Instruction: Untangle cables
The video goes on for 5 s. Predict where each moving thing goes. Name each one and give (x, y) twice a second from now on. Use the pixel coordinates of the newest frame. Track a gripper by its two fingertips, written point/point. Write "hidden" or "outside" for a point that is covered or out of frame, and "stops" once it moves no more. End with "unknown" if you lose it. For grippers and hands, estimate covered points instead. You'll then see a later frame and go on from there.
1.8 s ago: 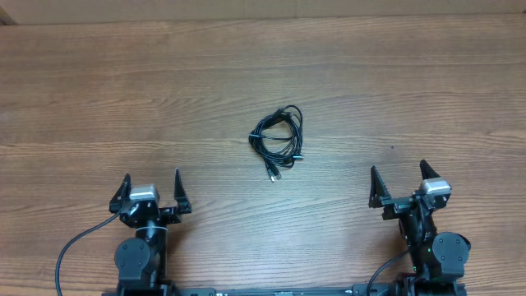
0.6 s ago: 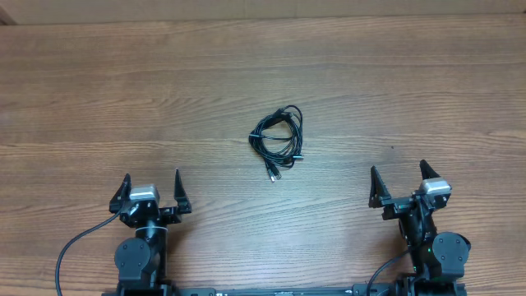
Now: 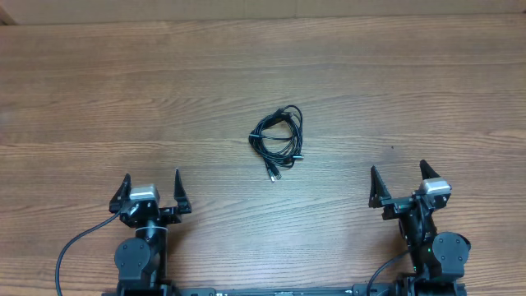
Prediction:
robot's left gripper: (131, 175)/(176, 171) (131, 175)/(176, 171) (131, 175)/(176, 171) (131, 175)/(176, 171) (131, 175)/(176, 171) (118, 175)/(165, 168) (133, 173)/(179, 173) (164, 143)/(208, 156) (218, 90)/(261, 108) (233, 104)/(271, 116) (238, 121)/(272, 129)
robot's right gripper: (375, 169)/(420, 162) (375, 169)/(420, 162) (375, 169)/(420, 162) (375, 169)/(420, 162) (375, 169)/(420, 162) (375, 169)/(420, 162) (368, 172)/(408, 162) (361, 168)/(395, 165) (332, 136)/(366, 137) (334, 147)/(367, 150) (339, 155)/(366, 158)

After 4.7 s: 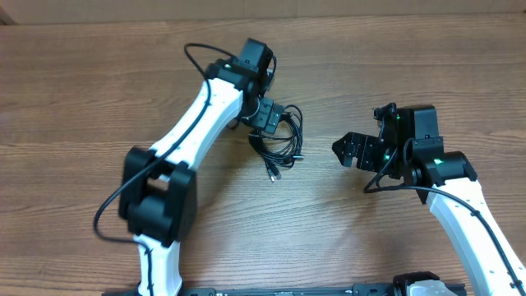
black cable bundle: (278, 140) (278, 140) (278, 140) (277, 140) (284, 113) (299, 72) (299, 75) (301, 76) (308, 84) (320, 96) (330, 89)
robot's left gripper: (236, 114)/(271, 125) (242, 118)/(274, 125) (251, 119)/(269, 123) (256, 131)/(258, 131) (263, 100)/(263, 100) (277, 75)/(278, 75) (277, 73)/(277, 73) (283, 74)/(283, 73) (266, 79)/(266, 79) (205, 59)/(208, 59) (228, 55)/(269, 73)
robot's right gripper: (335, 149)/(368, 154) (339, 155)/(366, 158) (344, 158)/(367, 160) (345, 159)/(367, 161) (351, 154)/(369, 156) (337, 110)/(354, 107) (333, 76)/(348, 73) (311, 76)/(323, 76) (350, 77)/(351, 77) (366, 79)/(366, 79) (367, 54)/(367, 54)

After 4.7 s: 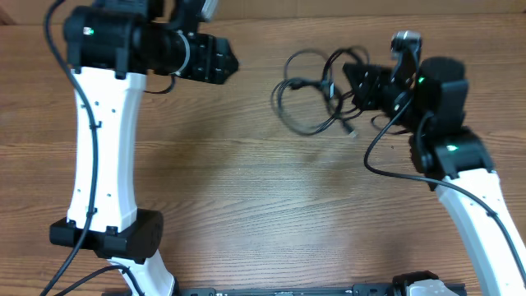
black cable bundle: (322, 92) (338, 86) (353, 79) (361, 78) (361, 79) (363, 82) (370, 86) (373, 93) (332, 87) hidden (345, 97)
robot's left gripper: (207, 61)/(238, 65) (257, 61)/(291, 87) (278, 74)/(309, 90) (267, 73)/(301, 77) (291, 66)/(327, 75) (288, 71)/(321, 81) (301, 74)/(333, 84) (352, 93)/(352, 93) (263, 89)/(263, 89) (165, 77)/(166, 77) (204, 73)/(215, 73)
robot's right gripper: (348, 67)/(348, 67) (369, 55)/(370, 55) (379, 54)/(380, 54) (382, 58)/(382, 58) (380, 58)/(380, 58) (380, 60)/(380, 60) (380, 60)/(380, 60) (378, 63)/(378, 63) (380, 65)/(381, 65) (465, 64)/(465, 64) (384, 63)/(384, 63)

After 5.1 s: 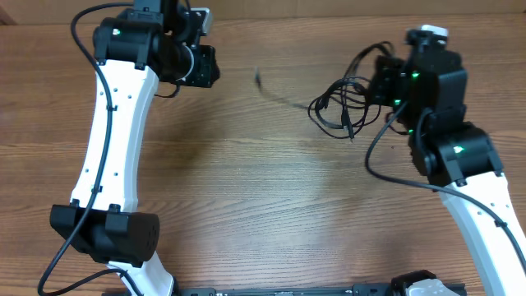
black cable bundle: (345, 97) (303, 142) (290, 156) (289, 157) (289, 157) (289, 157) (287, 162) (288, 166) stops
robot's left gripper: (207, 73)/(220, 73) (204, 69)/(243, 72) (205, 69)/(244, 72) (205, 69)/(244, 73) (205, 73)/(243, 78) (205, 72)/(243, 79) (207, 79)/(243, 86) (207, 83)/(244, 90) stops
robot's right gripper: (373, 62)/(373, 62) (312, 68)/(356, 64) (313, 100)/(356, 98) (283, 138)/(320, 146) (295, 158)/(329, 142) (295, 191)/(312, 166) (298, 182)/(299, 182) (277, 145)/(277, 145) (282, 125)/(321, 104) (329, 129)/(349, 163) (337, 158)/(343, 193)

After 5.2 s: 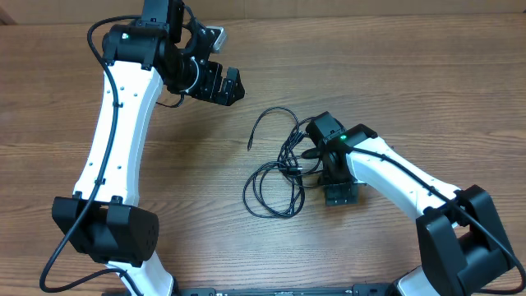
black cable bundle: (288, 166) (288, 166) (290, 169) (276, 157) (280, 156) (280, 156) (280, 156) (284, 155) (289, 152) (293, 127) (276, 106)
robot's left gripper: (207, 86)/(243, 93) (207, 88)/(243, 94) (207, 89)/(243, 94) (207, 89)/(243, 93) (207, 88)/(243, 93) (232, 113)/(266, 127) (237, 139)/(267, 157) (244, 165)/(271, 176) (264, 175)/(264, 175) (277, 110)/(277, 110) (282, 66)/(282, 66)
robot's right gripper: (332, 170)/(338, 201) (322, 175)/(330, 211) (326, 194)/(326, 195) (301, 148)/(301, 148) (298, 102)/(298, 102) (316, 88)/(365, 82) (375, 73)/(423, 83) (369, 78)/(416, 87) (369, 78)/(416, 87) (363, 87)/(410, 94) (335, 100)/(375, 101)

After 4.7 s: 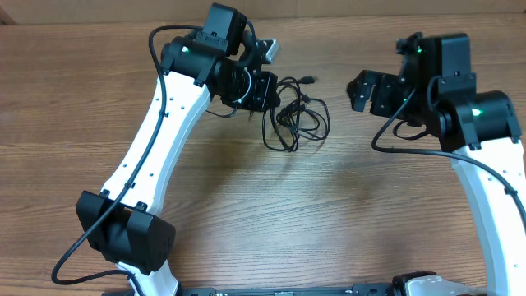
black cable bundle: (294, 116) (268, 102) (261, 84) (289, 60) (276, 61) (265, 63) (262, 52) (268, 33) (290, 55) (306, 87) (289, 127)
robot's left gripper: (279, 101)/(279, 101) (269, 38)/(270, 38) outside outside outside outside outside outside (113, 10)/(113, 10) (112, 0)/(112, 0) (216, 43)/(217, 43)
robot's right gripper: (349, 92)/(392, 96) (332, 102)/(371, 103) (310, 115)/(344, 103) (279, 112)/(306, 89) (289, 93)/(323, 72) (288, 79)/(323, 61) (272, 39)/(308, 22) (292, 4)/(331, 2) (449, 22)/(481, 38) (403, 29)/(432, 39) (354, 42)/(385, 44)

